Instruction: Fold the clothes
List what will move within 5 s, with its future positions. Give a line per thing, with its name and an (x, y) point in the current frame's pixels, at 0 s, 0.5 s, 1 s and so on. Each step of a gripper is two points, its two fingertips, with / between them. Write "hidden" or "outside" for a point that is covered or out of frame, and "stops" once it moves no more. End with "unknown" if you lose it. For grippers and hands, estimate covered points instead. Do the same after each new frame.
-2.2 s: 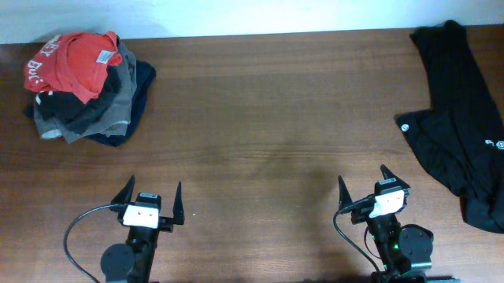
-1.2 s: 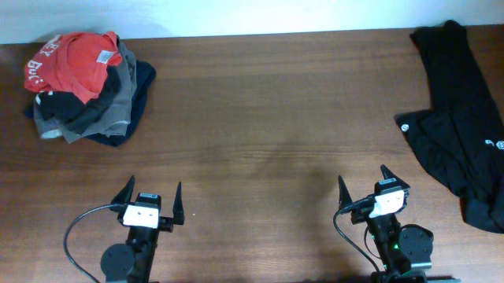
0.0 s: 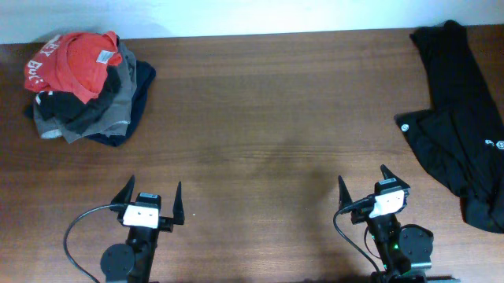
black T-shirt with white logos: (463, 132) (463, 132) (463, 132) (463, 132) (463, 132) (463, 132) (463, 132) (463, 132) (463, 132) (425, 132) (374, 132)
robot's left gripper: (136, 178)/(179, 183) (133, 178)/(176, 183) (129, 179)/(172, 182) (131, 176)/(175, 180) (128, 146)/(174, 155) (149, 104)/(188, 113) (177, 106)/(211, 115) (177, 107)/(211, 116) (177, 107)/(211, 116) (177, 103)/(209, 112) (156, 98)/(188, 104)
robot's right gripper: (341, 176)/(381, 166) (341, 176)/(381, 166) (340, 176)/(381, 166) (339, 175)/(380, 162) (345, 149)/(388, 135) (334, 117)/(373, 104) (339, 108)/(374, 107) (400, 124)/(427, 139) (406, 133)/(428, 148) (407, 136)/(407, 136) (313, 131)/(313, 131)

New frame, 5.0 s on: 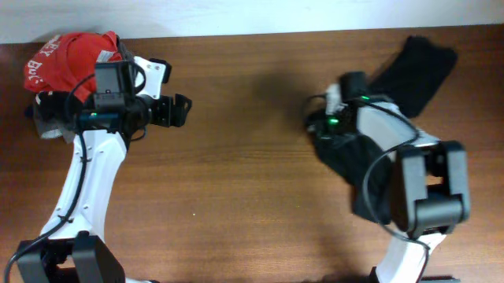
black T-shirt with white logos: (381, 132) (309, 133) (281, 134) (280, 134) (280, 134) (280, 134) (280, 134) (284, 139) (293, 144) (303, 149) (327, 161)
robot's left gripper: (158, 98)/(190, 104) (146, 97)/(178, 101) (162, 94)/(193, 101) (222, 104)/(245, 116) (205, 100)/(231, 107) (184, 101)/(211, 103) (180, 103)/(207, 105) stops
robot's right gripper: (320, 132)/(320, 132) (230, 118)/(246, 112) (281, 82)/(305, 81) (334, 93)/(358, 98) (287, 102)/(306, 102) (258, 109)/(276, 106) (269, 112)/(269, 112) (311, 102)/(311, 102) (361, 131)/(361, 131) (384, 182)/(384, 182) (425, 183)/(425, 183)

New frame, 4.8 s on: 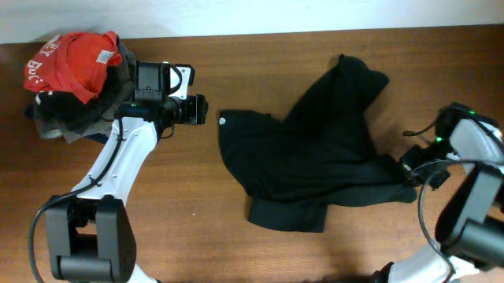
black T-shirt with white logos: (312, 154) (358, 175) (361, 177) stops
robot's left gripper: (181, 105)/(206, 106) (181, 103)/(206, 105) (181, 94)/(205, 96) (171, 82)/(200, 89) stops
robot's right gripper: (405, 184)/(405, 184) (463, 188)/(463, 190) (438, 115)/(454, 131) (338, 114)/(354, 119) (346, 116)/(356, 120) (347, 120)/(355, 123) (349, 122)/(349, 122) (340, 116)/(340, 116) (352, 124)/(353, 125) (363, 122)/(373, 126) (377, 124)/(393, 130)

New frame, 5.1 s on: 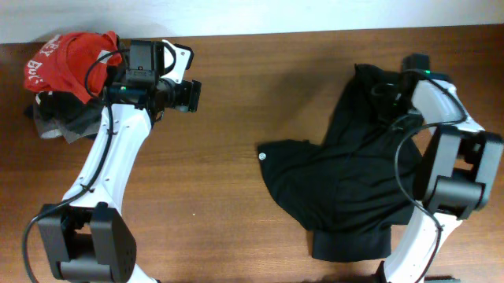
black T-shirt with white logos: (364, 174) (365, 173) (365, 173) (365, 173) (358, 177) (335, 178) (308, 179) (291, 183) stops
robot's left gripper: (169, 85)/(198, 92) (169, 85)/(198, 92) (170, 87)/(198, 94) (171, 88)/(198, 95) (163, 71)/(193, 78) (130, 65)/(162, 70) (101, 67)/(135, 68) (123, 68)/(155, 73) (198, 96)/(219, 115) (216, 121)/(227, 140) (218, 124)/(226, 140)
robot's right gripper: (383, 125)/(399, 131) (378, 114)/(392, 120) (361, 112)/(376, 117) (369, 118)/(370, 118) (333, 93)/(334, 94) (248, 123)/(248, 123) (205, 166)/(206, 165) (226, 135)/(252, 127) (306, 94)/(332, 98) (311, 93)/(337, 97) (312, 93)/(338, 97)

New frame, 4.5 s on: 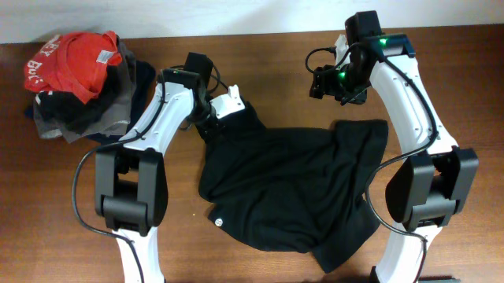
black T-shirt with white logos: (291, 183) (291, 183) (291, 183) (291, 183) (283, 177) (275, 174) (272, 173) (272, 173) (270, 166) (276, 128) (288, 91)
robot's left gripper: (216, 122)/(227, 141) (218, 123)/(226, 140) (221, 126)/(225, 134) (223, 132)/(223, 132) (214, 83)/(214, 83) (203, 79)/(203, 79) (196, 78)/(196, 78) (197, 77)/(197, 77) (197, 74)/(197, 74) (164, 42)/(164, 42) (147, 19)/(147, 19)
robot's right gripper: (311, 93)/(337, 97) (312, 93)/(338, 97) (312, 93)/(338, 97) (313, 93)/(340, 97) (319, 94)/(345, 98) (347, 94)/(372, 101) (343, 112)/(362, 117) (336, 117)/(351, 120) (339, 120)/(339, 120) (383, 70)/(384, 70) (436, 36)/(436, 36)

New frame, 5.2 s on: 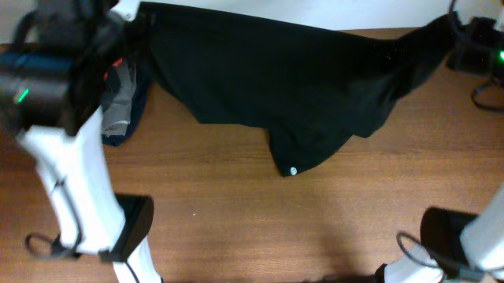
black T-shirt with white logos: (291, 80) (295, 127) (291, 117) (287, 110) stops
robot's left gripper: (131, 17)/(131, 17) (91, 48)/(91, 48) (135, 38)/(135, 38) (177, 41)/(177, 41) (196, 26)/(196, 26) (182, 9)/(216, 21) (167, 30)/(207, 45) (153, 62)/(197, 75) (146, 64)/(193, 74) (152, 102)/(195, 111) (154, 120)/(190, 128)
robot's right gripper: (456, 37)/(456, 37) outside (480, 69)/(480, 69) (413, 58)/(413, 58) (375, 46)/(375, 46) (352, 36)/(383, 42) (372, 35)/(411, 44) (374, 37)/(417, 46) (351, 122)/(392, 131) (329, 167)/(365, 174) (312, 194)/(341, 199)

